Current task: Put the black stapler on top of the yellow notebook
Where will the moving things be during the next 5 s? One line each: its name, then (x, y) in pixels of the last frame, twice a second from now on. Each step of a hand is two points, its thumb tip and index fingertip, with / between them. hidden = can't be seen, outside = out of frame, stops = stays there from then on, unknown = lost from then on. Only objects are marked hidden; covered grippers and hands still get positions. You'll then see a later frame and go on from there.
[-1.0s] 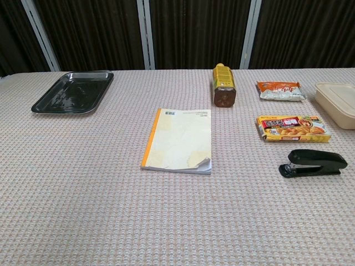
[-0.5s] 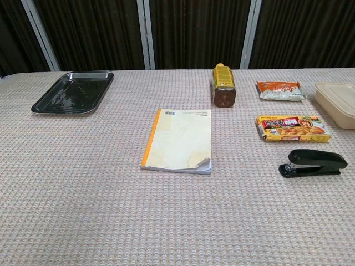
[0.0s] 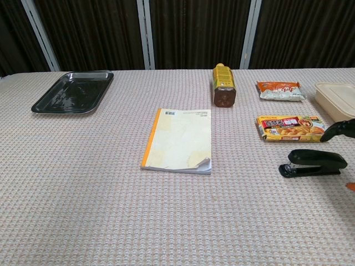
black stapler: (313, 163) (313, 163) (313, 160) (304, 154) (268, 145) (212, 136) (185, 141) (170, 145) (171, 147) (171, 150) (171, 150)
grey robot hand: (347, 186)/(322, 140) (326, 178)/(304, 139) (314, 169)/(306, 146) (299, 161)/(297, 144) (264, 153)/(260, 135) (212, 144)/(206, 125) (184, 148)/(177, 130) (169, 151)/(161, 134) (171, 153)/(160, 134) (175, 153)/(150, 121) (187, 142)/(155, 101)

